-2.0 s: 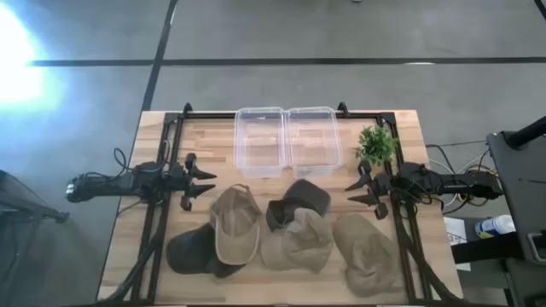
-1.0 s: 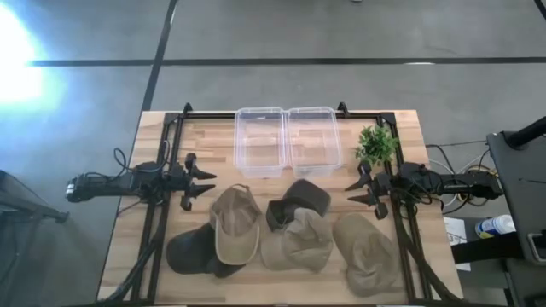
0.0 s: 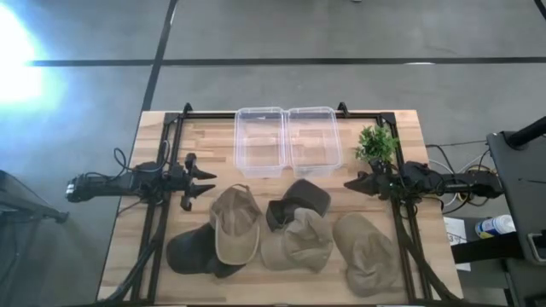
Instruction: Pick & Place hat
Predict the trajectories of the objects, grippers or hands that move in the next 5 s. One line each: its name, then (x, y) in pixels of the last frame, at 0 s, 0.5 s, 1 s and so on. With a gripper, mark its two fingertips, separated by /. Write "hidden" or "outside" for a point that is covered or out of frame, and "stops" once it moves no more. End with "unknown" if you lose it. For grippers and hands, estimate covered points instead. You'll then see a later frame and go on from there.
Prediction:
tan baseball cap: (366, 254) (366, 254) (368, 255) (369, 256) (369, 257) (361, 246) (345, 191) (326, 126) (311, 129) (311, 138) (311, 143)
tan baseball cap: (299, 242) (299, 242) (299, 242) (299, 242) (299, 242) (298, 241) (295, 236) (295, 230) stops
robot's right gripper: (346, 186)/(344, 185) (344, 214)/(344, 211) (340, 225)/(338, 215) (350, 237)/(346, 228) (355, 235)/(353, 232) (351, 224)/(351, 224) (357, 178)/(357, 178) (360, 108)/(361, 108) (325, 118)/(325, 118) (313, 141)/(314, 141) (308, 136)/(315, 131)

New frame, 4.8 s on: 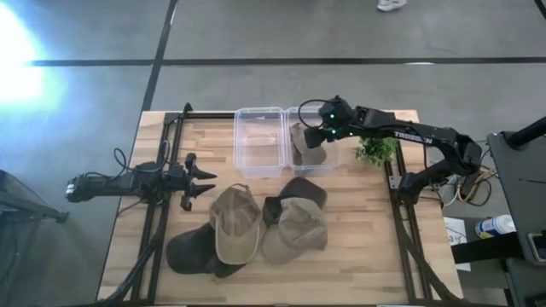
tan baseball cap: (295, 230) (295, 230) (295, 230) (299, 231) (302, 231) (305, 232) (305, 232) (305, 232) (307, 231) (310, 229) (320, 207)
robot's left gripper: (216, 178)/(216, 186) (216, 178)/(216, 186) (204, 163)/(199, 165) (215, 169)/(211, 169) (244, 215)/(244, 221) (267, 231)/(266, 240) (277, 234)/(275, 242) (280, 245)/(278, 253) (293, 232)/(292, 237) (294, 230)/(294, 230) (294, 196)/(294, 196)
robot's right gripper: (307, 136)/(312, 135) (317, 165)/(321, 156) (309, 211)/(314, 204) (313, 222)/(318, 215) (321, 223)/(327, 218) (319, 221)/(326, 216) (319, 222)/(325, 217) (318, 222)/(324, 217) (318, 225)/(323, 219) (318, 207)/(323, 201) (344, 185)/(345, 178)

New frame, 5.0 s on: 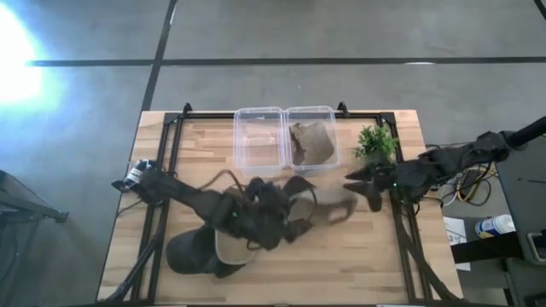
tan baseball cap: (320, 207) (309, 108) (305, 133) (308, 134) (311, 136) stops
robot's left gripper: (294, 196)/(294, 196) (276, 114)/(276, 114) (279, 130)/(279, 130) (283, 129)/(284, 129) (302, 134)/(309, 135) (283, 143)/(288, 150) (285, 147)/(288, 155) (307, 142)/(309, 150) (308, 127)/(311, 134) (291, 121)/(294, 129) (274, 139)/(277, 146)
robot's right gripper: (344, 185)/(345, 178) (358, 160)/(363, 153) (356, 164)/(362, 158) (343, 153)/(348, 149) (336, 155)/(341, 151) (329, 158)/(334, 155) (311, 150)/(317, 149) (315, 142)/(322, 141) (316, 140)/(323, 141) (319, 131)/(326, 132) (312, 140)/(318, 141)

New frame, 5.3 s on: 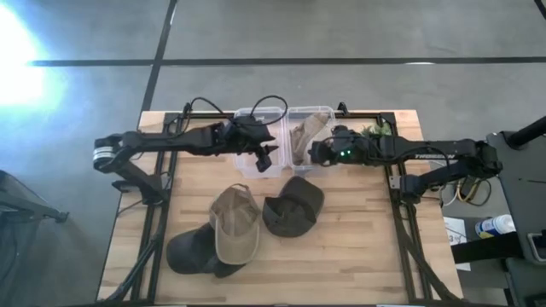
tan baseball cap: (235, 225) (235, 225) (235, 225) (235, 225) (235, 225) (235, 225) (235, 225) (238, 228) (244, 232) (249, 236) (249, 236)
robot's left gripper: (274, 138)/(277, 145) (273, 136)/(276, 143) (271, 139)/(274, 146) (271, 139)/(274, 146) (270, 140)/(273, 147) (261, 145)/(264, 152) (220, 166)/(222, 173) (204, 192)/(206, 199) (217, 225)/(217, 232) (224, 234)/(225, 241) (227, 252)/(227, 260)
robot's right gripper: (309, 150)/(315, 151) (305, 153)/(313, 154) (311, 144)/(311, 144) (318, 141)/(318, 141) (304, 146)/(305, 145) (308, 135)/(315, 131) (314, 138)/(320, 131) (300, 183)/(305, 174) (278, 217)/(282, 208) (279, 241)/(281, 230) (277, 249)/(281, 239)

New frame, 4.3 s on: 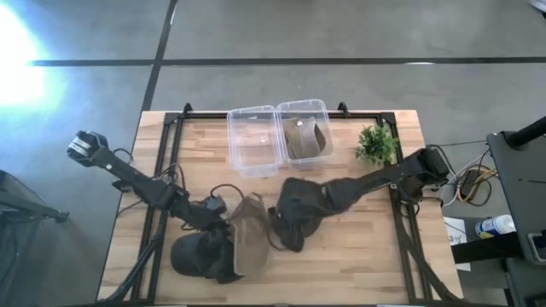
tan baseball cap: (249, 235) (249, 236) (255, 235) (268, 232) (268, 233) (272, 232) (278, 230) (282, 232) (288, 231) (290, 235) (292, 238)
dark gray baseball cap: (298, 209) (299, 209) (303, 207) (309, 202) (311, 201) (315, 201) (320, 200) (321, 200) (325, 200) stops
black baseball cap: (210, 255) (210, 255) (216, 256) (220, 255) stops
robot's left gripper: (229, 228)/(230, 234) (220, 250)/(220, 258) (241, 248)/(241, 256) (258, 239)/(258, 248) (260, 236)/(259, 245) (245, 254)/(244, 263) (263, 233)/(262, 242) (271, 239)/(271, 248) (279, 235)/(279, 243) (281, 235)/(281, 244) (265, 247)/(263, 255)
robot's right gripper: (278, 234)/(281, 224) (279, 249)/(281, 238) (271, 258)/(276, 250) (272, 262)/(277, 253) (272, 264)/(278, 256) (279, 261)/(288, 255) (277, 263)/(285, 257) (272, 250)/(280, 245) (278, 257)/(286, 251) (285, 258)/(293, 253) (303, 265)/(309, 261)

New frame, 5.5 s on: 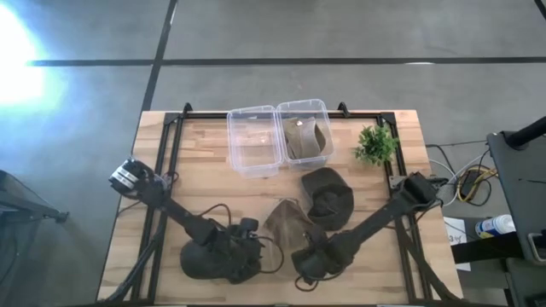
tan baseball cap: (293, 238) (293, 239) (290, 242) (283, 242) (276, 241) (271, 229) (270, 209) (272, 184) (273, 159) (277, 150) (280, 148)
robot's left gripper: (264, 248)/(263, 257) (274, 248)/(273, 257) (285, 258)/(283, 267) (285, 260)/(283, 270) (289, 260)/(288, 264) (287, 251)/(287, 252) (287, 223)/(287, 223) (282, 157)/(282, 157) (281, 142)/(281, 142) (284, 132)/(284, 132) (284, 134)/(284, 134)
robot's right gripper: (311, 254)/(318, 251) (296, 263)/(302, 260) (288, 261)/(294, 255) (279, 259)/(285, 251) (283, 253)/(289, 245) (291, 233)/(297, 226) (309, 246)/(314, 238) (318, 210)/(323, 202) (323, 175)/(330, 167) (324, 157)/(327, 147) (303, 157)/(306, 147)

